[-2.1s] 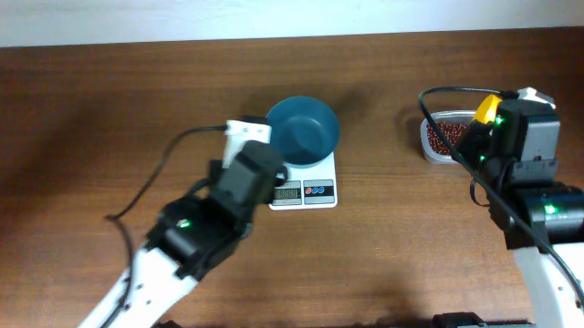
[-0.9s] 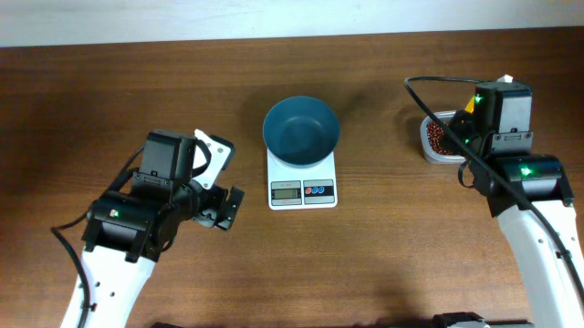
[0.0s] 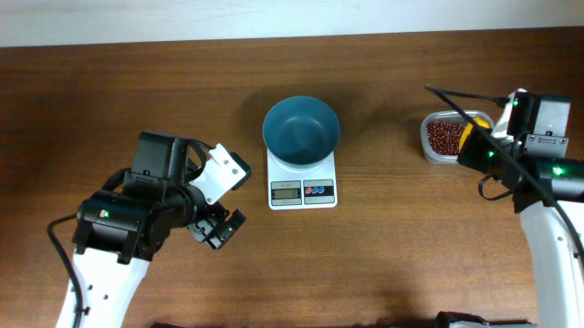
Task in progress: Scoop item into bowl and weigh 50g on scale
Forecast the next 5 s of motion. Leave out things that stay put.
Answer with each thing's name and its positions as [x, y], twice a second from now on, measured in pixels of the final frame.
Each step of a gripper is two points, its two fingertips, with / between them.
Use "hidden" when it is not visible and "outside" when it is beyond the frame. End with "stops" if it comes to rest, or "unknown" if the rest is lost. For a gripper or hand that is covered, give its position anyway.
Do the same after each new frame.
yellow measuring scoop: [476, 134] [475, 139] [495, 128] [481, 129] [480, 132] [481, 137] [480, 136] [480, 135] [475, 137] [470, 138] [465, 140]
robot's right gripper: [474, 146]/[475, 146] [478, 152]/[478, 152] [504, 132]/[504, 132] [485, 121]/[485, 121] [481, 126]/[481, 126] [479, 133]/[479, 133] [480, 125]/[481, 125] [478, 129]/[478, 129] [473, 132]/[474, 132] [464, 135]/[465, 135] [453, 138]/[454, 138]

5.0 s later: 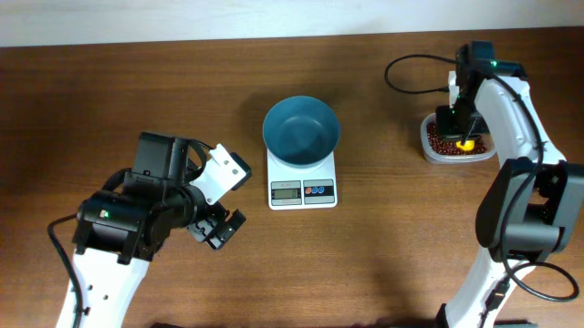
robot's right gripper: [453, 138]/[454, 138] [454, 142]/[454, 142] [459, 143]/[459, 143] [459, 144]/[460, 144] [468, 143]/[469, 143] [463, 143]/[463, 143] [460, 143]/[460, 143] [453, 144]/[453, 145] [462, 148]/[462, 148] [463, 149]/[463, 149] [473, 147]/[473, 147]

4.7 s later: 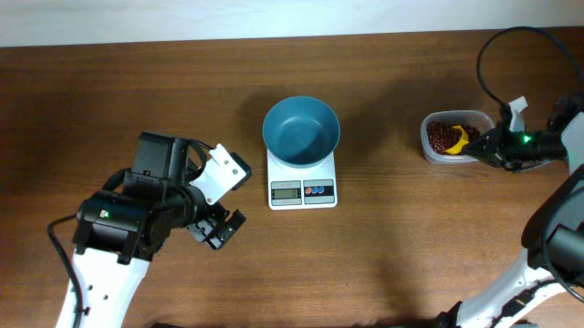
yellow measuring scoop: [458, 140] [464, 138] [458, 141] [464, 136] [468, 128] [450, 121] [420, 116] [388, 115] [356, 115] [323, 115] [318, 119]
robot's right gripper: [463, 149]/[463, 149] [471, 150]/[471, 150] [467, 155]/[467, 155] [471, 150]/[471, 150] [476, 145]/[476, 146] [478, 137]/[478, 137] [437, 133]/[437, 133] [396, 118]/[396, 118] [364, 117]/[364, 117] [342, 126]/[342, 126] [335, 128]/[335, 128]

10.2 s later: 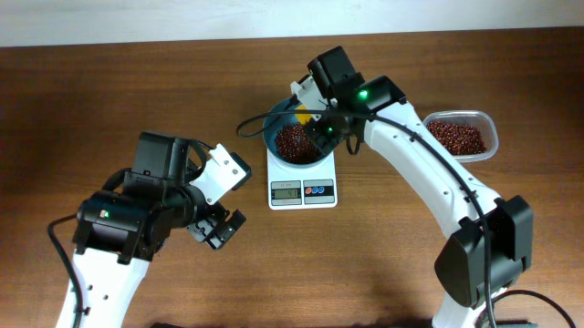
yellow measuring scoop: [307, 117] [310, 112] [334, 102] [423, 79] hidden hidden hidden [460, 142] [466, 140] [468, 141] [458, 145]
robot's right gripper: [320, 131]/[320, 131] [326, 127]/[326, 127] [329, 102]/[329, 102] [459, 110]/[460, 110] [468, 135]/[468, 135] [449, 135]/[449, 135] [428, 139]/[428, 139] [447, 144]/[447, 144] [467, 140]/[467, 140] [470, 138]/[470, 138] [453, 150]/[454, 150]

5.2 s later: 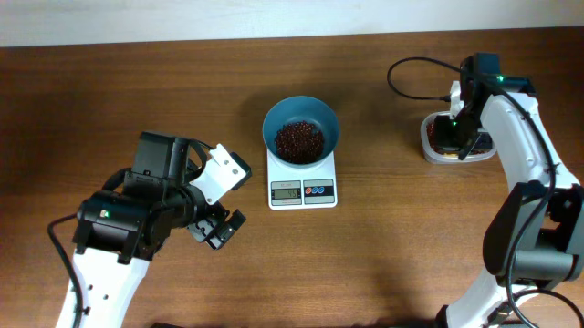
yellow measuring scoop: [452, 146] [453, 145] [469, 130] [477, 126] [481, 128] [470, 124] [401, 112] [335, 103] [319, 106] stops
robot's right gripper: [447, 150]/[447, 150] [449, 150]/[449, 150] [466, 146]/[467, 146] [474, 139]/[474, 139] [481, 137]/[481, 137] [476, 136]/[477, 137] [422, 125]/[422, 125] [349, 114]/[349, 114] [335, 118]/[335, 118] [329, 124]/[330, 124] [328, 122]/[328, 121]

